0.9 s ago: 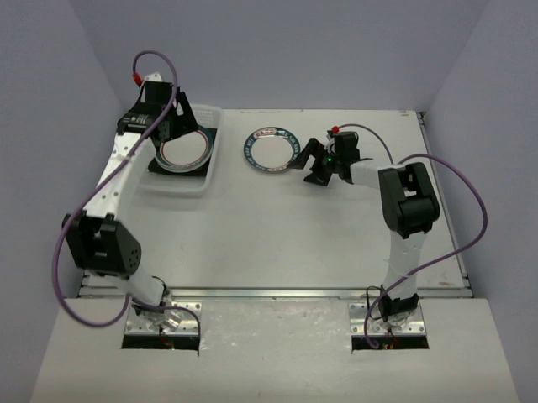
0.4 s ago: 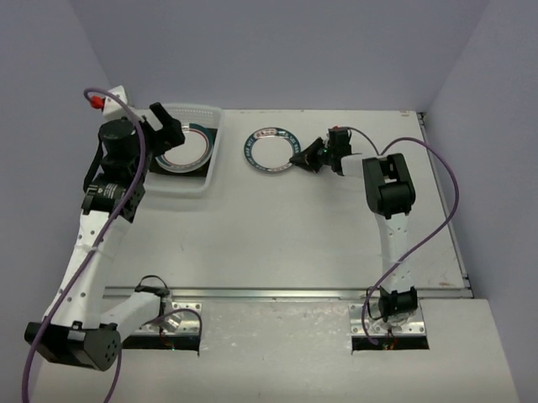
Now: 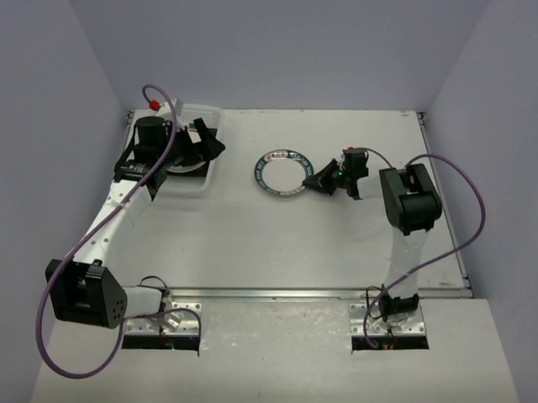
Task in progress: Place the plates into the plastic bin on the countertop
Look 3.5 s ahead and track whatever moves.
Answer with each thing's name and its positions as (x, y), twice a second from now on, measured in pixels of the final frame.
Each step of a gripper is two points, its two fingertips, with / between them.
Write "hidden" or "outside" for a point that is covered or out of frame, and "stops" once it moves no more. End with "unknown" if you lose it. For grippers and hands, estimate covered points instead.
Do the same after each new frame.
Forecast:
white plate with green lettered rim: (284, 173) (269, 182) (259, 180) (211, 157) (171, 134) (174, 138) (182, 146) (182, 146)
robot's left gripper: (197, 151)/(222, 147) (229, 160)/(240, 158) (238, 160)/(241, 160) (228, 156)/(229, 156) (139, 140)/(139, 140) (141, 123)/(150, 115) (148, 136)/(172, 122) (148, 164)/(182, 156)
robot's right gripper: (303, 179)/(303, 179) (294, 181)/(294, 181) (287, 181)/(287, 181) (282, 173)/(290, 178) (305, 180)/(314, 187) (305, 184)/(312, 191) (305, 186)/(314, 193) (347, 172)/(379, 170)

